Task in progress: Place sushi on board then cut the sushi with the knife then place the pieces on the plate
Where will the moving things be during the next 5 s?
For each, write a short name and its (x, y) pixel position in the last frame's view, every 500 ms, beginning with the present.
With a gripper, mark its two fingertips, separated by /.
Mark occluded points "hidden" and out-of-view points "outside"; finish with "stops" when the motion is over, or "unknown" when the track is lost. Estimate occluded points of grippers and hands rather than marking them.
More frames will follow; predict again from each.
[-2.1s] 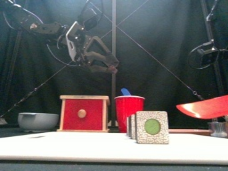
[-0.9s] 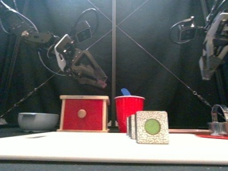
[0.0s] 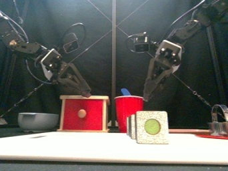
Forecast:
sushi piece with red centre: (137, 126) (137, 126) (137, 126) (140, 122) (153, 112) (162, 107) hidden hidden hidden hidden hidden
robot's left gripper: (84, 89)/(83, 83) (81, 91)/(80, 85) (81, 91)/(79, 86) (79, 93)/(76, 88) (78, 93)/(76, 89) (78, 94)/(76, 89) (78, 95)/(76, 91) (77, 95)/(76, 91) (76, 97)/(74, 92) (76, 97)/(74, 92) (75, 98)/(73, 94)
robot's right gripper: (148, 83)/(147, 92) (133, 97)/(134, 103) (135, 107)/(135, 112) (134, 117)/(134, 119) (152, 99)/(152, 102) (158, 108)/(161, 110) (157, 120)/(163, 121) (149, 96)/(153, 100) (143, 89)/(140, 96) (141, 99)/(138, 105) (140, 109)/(138, 114)

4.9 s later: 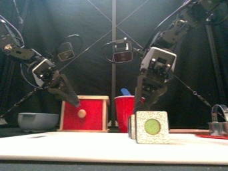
sushi piece with green centre: (140, 127) (141, 121) (157, 112) (172, 116) (177, 123) (179, 126) stops
sushi piece with red centre: (144, 127) (144, 127) (144, 127) (144, 127) (144, 127) (144, 127) (144, 127) (144, 127) (145, 125) (156, 112) (184, 114)
robot's right gripper: (139, 106)/(137, 112) (140, 115)/(140, 119) (155, 96)/(157, 101) (167, 107)/(171, 109) (174, 120)/(180, 122) (165, 101)/(171, 105) (149, 82)/(148, 93) (143, 90)/(140, 102) (141, 111)/(139, 117) (150, 101)/(150, 106) (179, 107)/(182, 109)

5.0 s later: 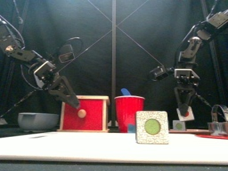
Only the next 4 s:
sushi piece with red centre: (185, 114) (194, 118) (198, 126) stops
sushi piece with green centre: (152, 127) (152, 127) (152, 127) (152, 127) (152, 127) (152, 127) (150, 125) (162, 94) (181, 106)
robot's right gripper: (180, 107)/(182, 109) (189, 113)/(193, 114) (191, 115)/(198, 117) (168, 91)/(171, 98) (146, 65)/(143, 83) (147, 80)/(143, 100) (146, 105)/(144, 115) (157, 84)/(158, 91) (176, 101)/(181, 103)

